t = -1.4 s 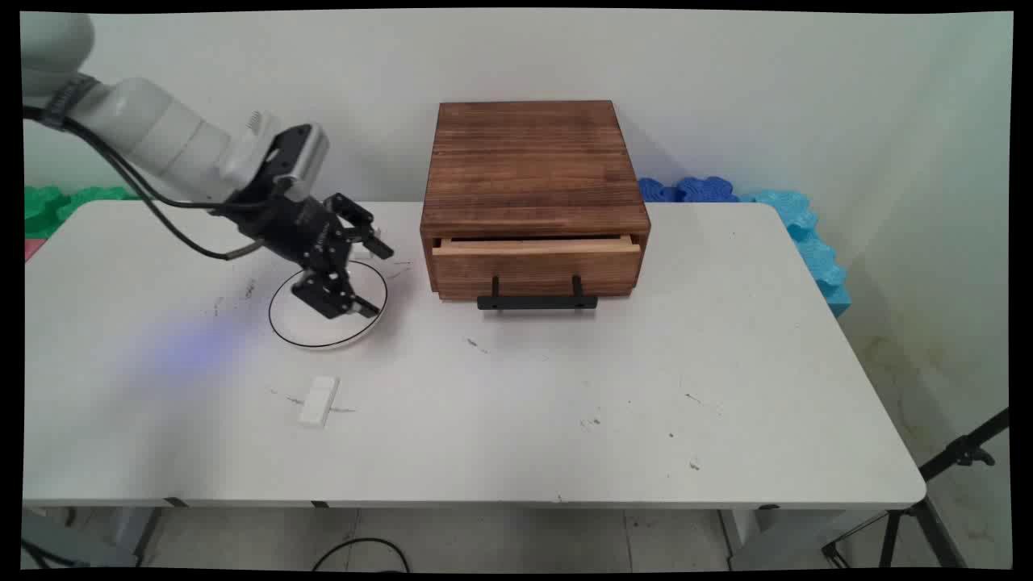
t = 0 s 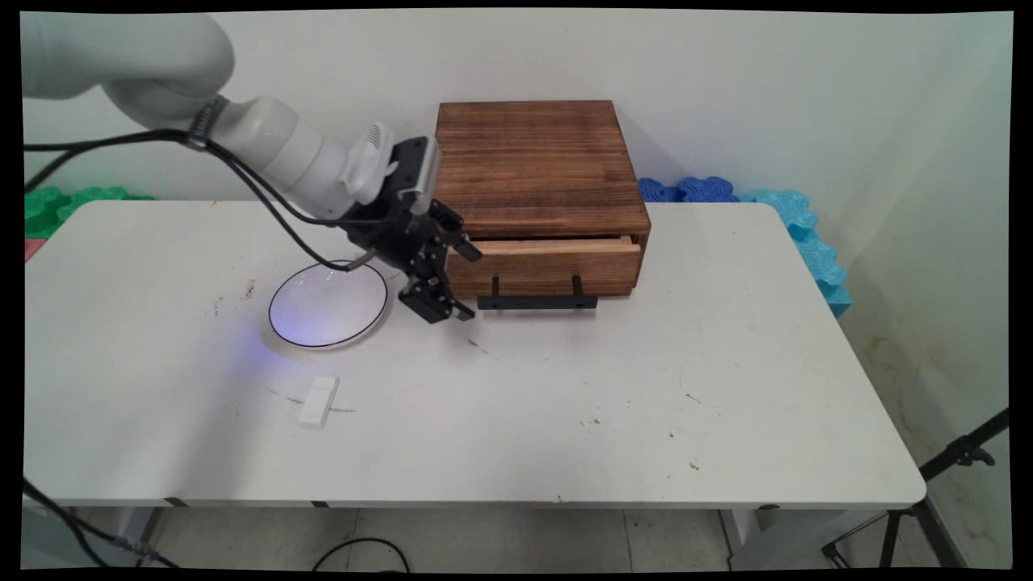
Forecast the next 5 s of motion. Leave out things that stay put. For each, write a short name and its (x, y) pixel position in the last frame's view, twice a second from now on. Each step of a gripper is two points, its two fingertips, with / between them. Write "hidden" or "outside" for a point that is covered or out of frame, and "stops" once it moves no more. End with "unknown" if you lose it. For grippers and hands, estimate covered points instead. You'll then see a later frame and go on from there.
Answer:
wooden drawer with black handle: (533, 221) (533, 221) (533, 221) (533, 221) (533, 222) (534, 228) (536, 238) (536, 248) (537, 260) (539, 273) (541, 289)
metal table knife: hidden hidden hidden hidden hidden hidden hidden hidden (536, 232) (537, 242) (538, 255)
metal fork: hidden hidden hidden hidden hidden hidden (533, 260) (534, 267) (536, 279) (537, 293) (538, 310)
black robot gripper: (479, 257)/(473, 316) (499, 264)/(496, 323) (516, 274)/(516, 333) (525, 285)/(532, 339) (529, 294)/(538, 349) (529, 306)/(540, 362) (528, 318)/(541, 377) (527, 331)/(539, 392) (525, 347)/(538, 409) (523, 363)/(536, 429) (523, 384)/(534, 454)

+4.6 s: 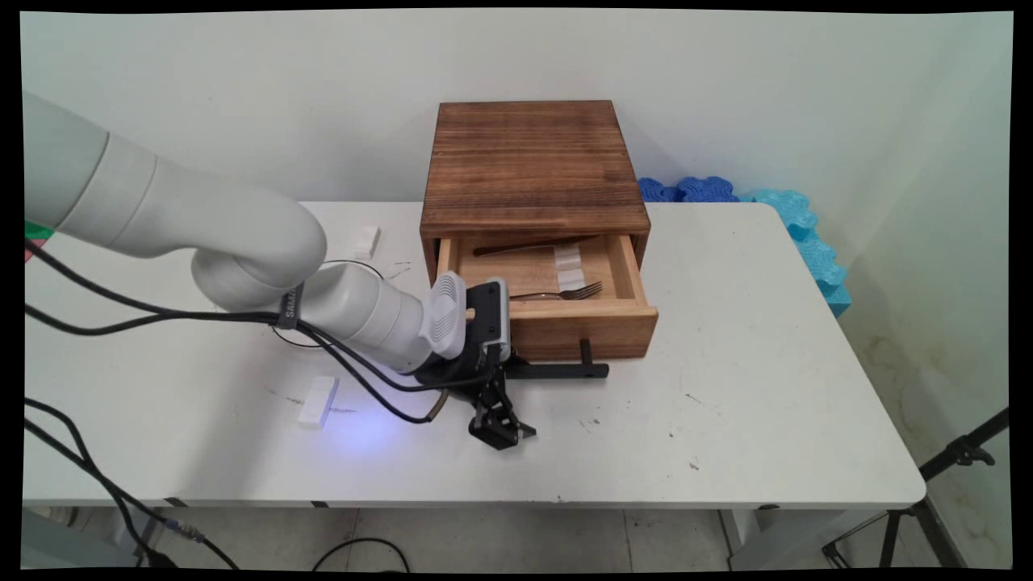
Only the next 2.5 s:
wooden drawer with black handle: (539, 276) (541, 293) (543, 309) (545, 324) (546, 336) (547, 342)
metal table knife: (537, 244) (539, 258) (540, 273) (541, 286) (542, 295) (542, 300)
metal fork: (537, 295) (539, 313) (540, 331) (541, 346) (543, 358) (544, 365)
black robot gripper: (523, 366)/(536, 432) (523, 389)/(533, 460) (523, 411)/(531, 487) (522, 431)/(526, 511) (521, 447)/(520, 531) (520, 455)/(516, 541)

